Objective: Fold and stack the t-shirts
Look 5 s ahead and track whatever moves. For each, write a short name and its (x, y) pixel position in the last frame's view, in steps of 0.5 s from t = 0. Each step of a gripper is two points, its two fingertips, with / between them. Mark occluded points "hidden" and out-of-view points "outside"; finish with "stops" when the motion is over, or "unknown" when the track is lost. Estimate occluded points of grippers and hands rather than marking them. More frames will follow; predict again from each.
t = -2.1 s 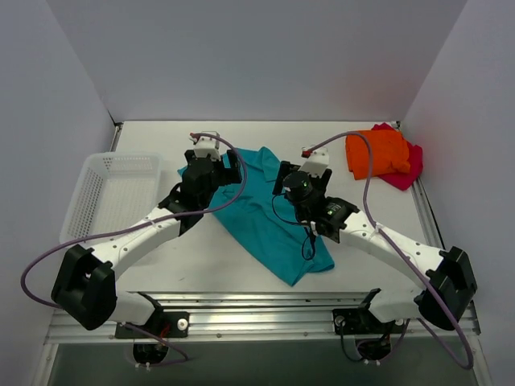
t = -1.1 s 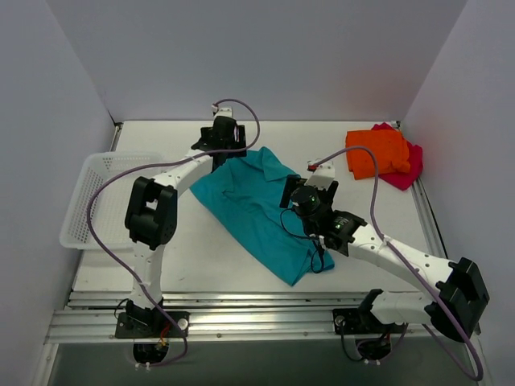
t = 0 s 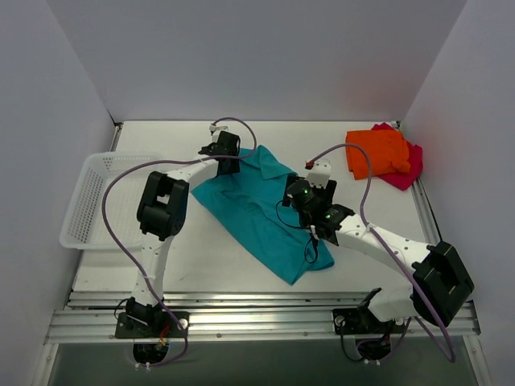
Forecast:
teal t-shirt: (258, 208) (257, 207) (255, 207) (254, 207) (253, 207) (252, 207) (250, 207) (247, 206) (244, 204) stops
robot's left gripper: (212, 171)/(231, 169) (211, 171)/(223, 169) (208, 173)/(217, 172) (205, 170)/(214, 168) (208, 168)/(218, 166) (210, 173)/(215, 172) (209, 173)/(210, 173) (200, 154)/(201, 154) (199, 165)/(206, 163) (200, 170)/(203, 169) (196, 169)/(197, 169)
robot's right gripper: (293, 192)/(316, 196) (291, 196)/(314, 199) (290, 197)/(312, 200) (289, 198)/(311, 201) stops

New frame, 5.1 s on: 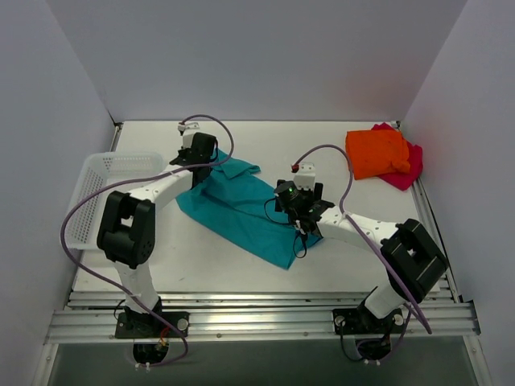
robot's left gripper: (194, 168)/(196, 167) (185, 161)/(202, 156) (216, 158)/(229, 155) (224, 170)/(236, 166) (227, 171)/(237, 167) (229, 171)/(235, 169) (233, 169)/(233, 169) (229, 157)/(229, 157) (224, 154)/(224, 154) stops
robot's right gripper: (285, 200)/(307, 203) (285, 201)/(306, 203) (285, 201)/(306, 203) (285, 203)/(306, 205) (285, 204)/(306, 205) (285, 204)/(306, 206) (286, 203)/(306, 205) (310, 194)/(330, 202) (305, 218)/(324, 227) (309, 228)/(325, 236) (314, 233)/(323, 238)

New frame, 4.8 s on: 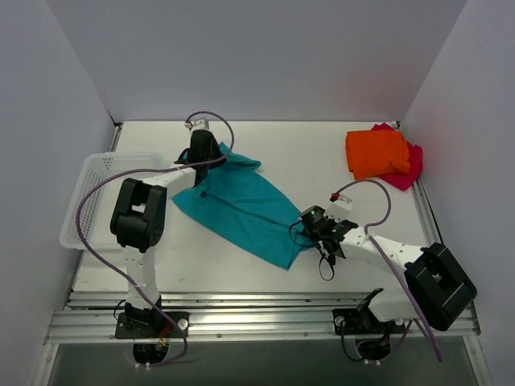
teal t-shirt: (241, 204) (241, 204) (247, 190) (263, 175) (272, 191) (260, 217) (251, 222) (251, 211) stops
robot's left gripper: (224, 155)/(224, 155) (223, 156)/(223, 156) (215, 133)/(215, 133) (168, 103)/(168, 103) (107, 111)/(107, 111) (165, 103)/(165, 103) (203, 137)/(203, 137) (197, 132)/(217, 126) (173, 116)/(197, 105) (194, 200)/(218, 190) (188, 246)/(212, 233)
robot's right gripper: (311, 231)/(325, 238) (319, 236)/(319, 236) (321, 189)/(321, 189) (376, 135)/(376, 135) (431, 127)/(431, 127) (359, 111)/(359, 111) (328, 154)/(328, 154) (316, 135)/(334, 143) (321, 134)/(341, 145) (304, 181)/(326, 191) (310, 214)/(333, 224)

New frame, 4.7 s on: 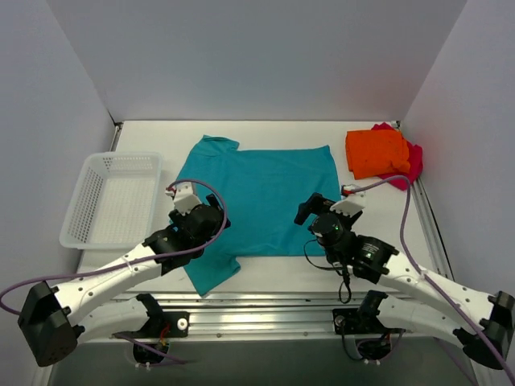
robot's left gripper: (199, 222)/(223, 211) (181, 257)/(204, 242) (184, 287)/(204, 275) (196, 284)/(214, 272) (205, 279)/(205, 279) (198, 262)/(198, 262) (193, 249)/(193, 249) stops
robot's right gripper: (302, 205)/(325, 215) (308, 217)/(333, 226) (304, 219)/(330, 227) (309, 216)/(335, 226) (309, 219)/(335, 229) (316, 236)/(338, 251) (339, 241)/(353, 258) (329, 246)/(339, 256) (334, 250)/(342, 258) (336, 254)/(344, 263) (341, 255)/(344, 258)

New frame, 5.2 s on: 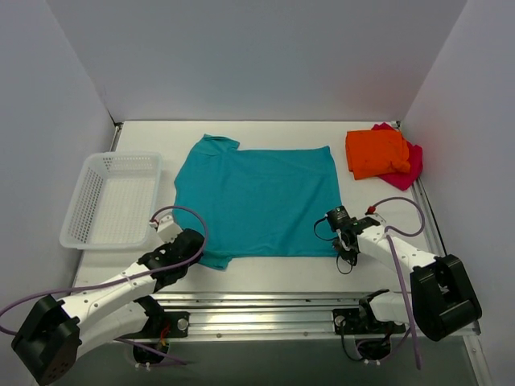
teal t-shirt: (252, 203) (252, 201) (253, 196) (255, 190) (256, 187) (258, 183) (258, 182) (258, 181) stops
robot's left gripper: (195, 249)/(195, 249) (193, 241)/(193, 241) (197, 232)/(197, 232) (199, 205)/(199, 205) (199, 182)/(199, 182) (191, 188)/(208, 175) (182, 174)/(200, 160) (204, 201)/(204, 201) (205, 198)/(205, 198) (205, 196)/(205, 196) (207, 194)/(207, 194)
robot's right gripper: (342, 254)/(342, 254) (343, 242)/(343, 242) (345, 226)/(345, 226) (339, 206)/(339, 206) (336, 190)/(336, 190) (328, 172)/(343, 187) (295, 159)/(313, 170) (241, 178)/(241, 178) (228, 186)/(228, 186) (227, 205)/(227, 205) (219, 201)/(219, 201)

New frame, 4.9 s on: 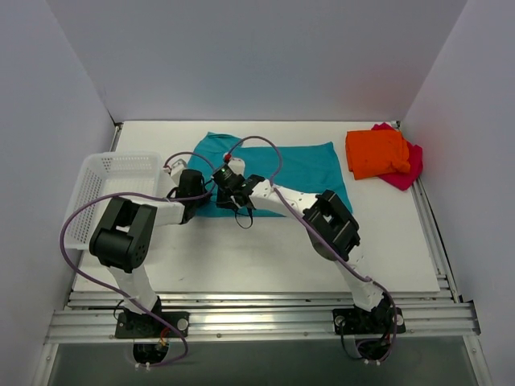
robot's right gripper: (220, 204)/(220, 204) (226, 193)/(226, 193) (224, 190)/(224, 190) (217, 193)/(228, 194) (227, 192)/(239, 193) (230, 192)/(239, 193) (229, 192)/(236, 193) (230, 191)/(230, 191) (229, 188)/(229, 188) (233, 149)/(249, 158) (234, 154)/(251, 163)

